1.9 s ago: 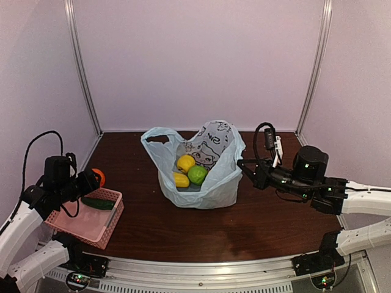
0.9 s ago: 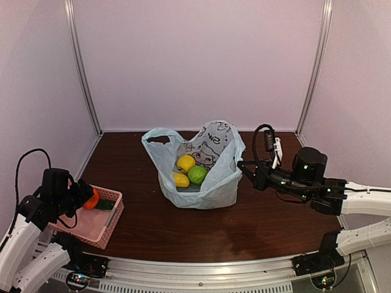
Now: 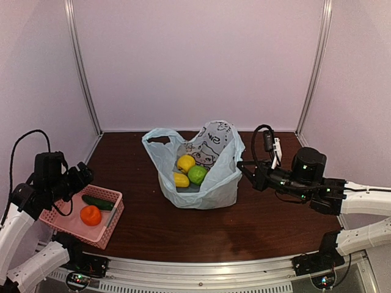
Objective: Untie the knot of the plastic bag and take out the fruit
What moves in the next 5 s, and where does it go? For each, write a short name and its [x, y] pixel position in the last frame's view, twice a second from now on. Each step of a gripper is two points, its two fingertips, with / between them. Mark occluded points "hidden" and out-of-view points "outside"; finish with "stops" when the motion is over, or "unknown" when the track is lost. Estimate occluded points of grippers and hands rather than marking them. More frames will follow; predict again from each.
robot's left gripper: [76, 185]/[93, 171] [93, 143]/[108, 137] [150, 113]/[165, 116] [198, 131]/[212, 137] [201, 152]/[213, 156] [194, 160]/[206, 164] [194, 171]/[207, 178] [197, 150]/[211, 158] [198, 174]/[206, 180] [198, 187]/[205, 193] [204, 189]/[214, 197]
robot's right gripper: [238, 164]/[238, 164] [236, 161]/[236, 161] [233, 159]/[233, 159] [240, 156]/[240, 156] [244, 157]/[244, 157] [244, 159]/[244, 159] [242, 161]/[242, 161] [243, 160]/[243, 160] [245, 159]/[245, 159] stops

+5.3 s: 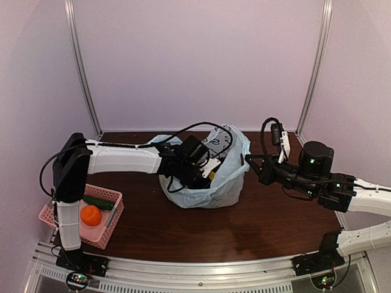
orange and green mango: hidden hidden hidden hidden hidden [199, 153] [163, 130] [110, 151] [86, 181] [78, 191] [71, 199]
robot's left gripper: [209, 189]/[219, 199] [212, 190]/[223, 199] [212, 194]/[224, 203] [215, 194]/[224, 201] [205, 169]/[215, 177] [197, 152]/[208, 161] [155, 114]/[167, 119] [101, 159]/[113, 158] [78, 184]/[89, 177] [69, 192]/[79, 183] [66, 199]/[75, 188]

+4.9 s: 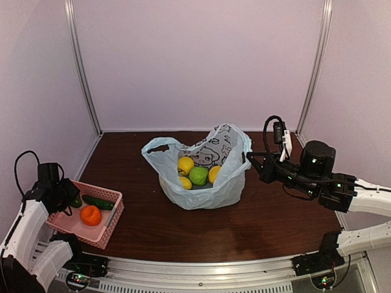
light blue plastic bag: [199, 167] [199, 167] [199, 168] [199, 168] [199, 167] [201, 173] [204, 182] [204, 185] [201, 183] stops
orange and green mango: [71, 198] [69, 207] [69, 209] [70, 207] [71, 204] [71, 204] [71, 204] [71, 204] [71, 204] hidden [72, 204]
robot's left gripper: [66, 199]/[75, 188] [63, 203]/[76, 186] [63, 188]/[77, 172] [96, 147]/[110, 140] [185, 121]/[198, 126] [209, 164]/[219, 169] [204, 174]/[212, 179] [193, 174]/[205, 178] [191, 172]/[207, 176] [190, 175]/[207, 179] [188, 171]/[204, 175]
robot's right gripper: [248, 154]/[248, 154] [248, 155]/[248, 155] [248, 155]/[248, 155] [245, 156]/[245, 156] [248, 153]/[248, 153] [248, 163]/[248, 163] [250, 192]/[250, 192] [250, 194]/[250, 194] [247, 193]/[247, 193] stops

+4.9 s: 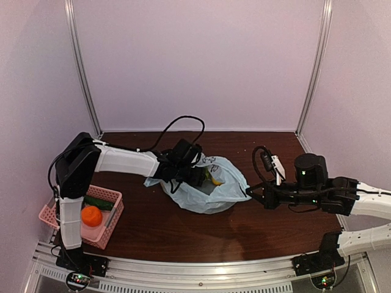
light blue plastic bag: [200, 184] [203, 179] [201, 178] stops
round green fruit: [200, 174] [201, 160] [193, 151] [185, 142] [124, 142] [81, 172] [71, 184] [65, 191] [73, 191] [72, 194] [71, 195]
robot's left gripper: [189, 173]/[204, 177] [189, 161]/[204, 165] [188, 163]/[199, 170] [175, 144]/[186, 149] [113, 148]/[125, 145] [74, 182]/[84, 172] [64, 190]/[73, 178] [59, 200]/[68, 187] [59, 199]/[72, 182] [75, 161]/[89, 150] [142, 132]/[155, 135]
robot's right gripper: [246, 192]/[246, 192] [247, 186]/[247, 186] [246, 176]/[246, 176] [246, 174]/[246, 174] stops

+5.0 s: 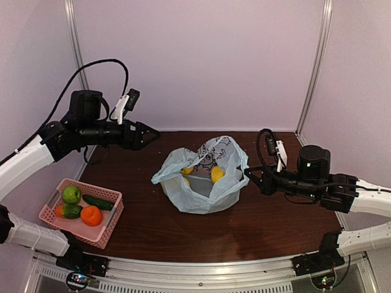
light blue plastic bag: [201, 175] [203, 174] [208, 172] [213, 174] [214, 177] [217, 177] [219, 175] [223, 177] [224, 177] [223, 176] [221, 173]
yellow apple: [186, 165] hidden [190, 167] [193, 169] [192, 171] hidden hidden hidden hidden hidden [205, 171]
yellow lemon: [218, 175] [218, 175] [222, 176] [225, 177] [226, 179] [228, 178] hidden hidden hidden hidden [233, 179]
robot's left gripper: [147, 131]/[160, 135] [211, 163]/[222, 171] [223, 167]/[234, 174] [217, 166]/[229, 172] [217, 166]/[229, 172] [219, 173]/[230, 180] [236, 173]/[250, 183] [241, 181]/[255, 192] [241, 175]/[257, 185] [238, 182]/[249, 188] [230, 164]/[242, 171]
robot's right gripper: [245, 172]/[245, 172] [250, 169]/[250, 169] [261, 160]/[261, 160] [270, 158]/[270, 158] [267, 167]/[267, 167] [269, 157]/[269, 157] [265, 158]/[265, 158] [267, 153]/[267, 153] [260, 155]/[260, 155] [261, 152]/[261, 152] [266, 151]/[266, 151]

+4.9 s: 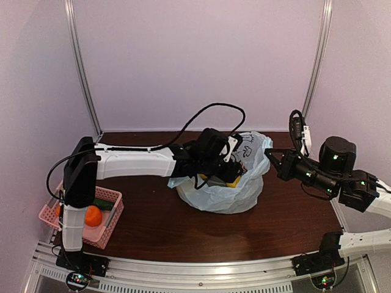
light blue plastic bag: [221, 173] [221, 172] [216, 180] [211, 180] [210, 181] [209, 183] [210, 183] [209, 183] [208, 184] stops
yellow apple: [205, 171] [205, 171] hidden [205, 166] stops
oblong yellow fruit: hidden hidden [195, 185] [195, 185] [195, 185] [196, 185] [203, 175] [200, 176] stops
robot's left gripper: [231, 166]/[242, 172] [219, 163]/[233, 169] [206, 167]/[223, 174] [187, 165]/[207, 172] [176, 173]/[197, 180] [175, 174]/[196, 182] [182, 177]/[198, 184] [176, 168]/[190, 172] [170, 183]/[183, 187] [205, 163]/[220, 169] [203, 167]/[216, 177]
robot's right gripper: [266, 151]/[266, 151] [266, 154]/[266, 154] [257, 201]/[257, 201] [260, 210]/[260, 210] [259, 206]/[259, 206] [255, 204]/[255, 204] [252, 202]/[252, 202] [259, 191]/[259, 191] [249, 206]/[249, 206] stops

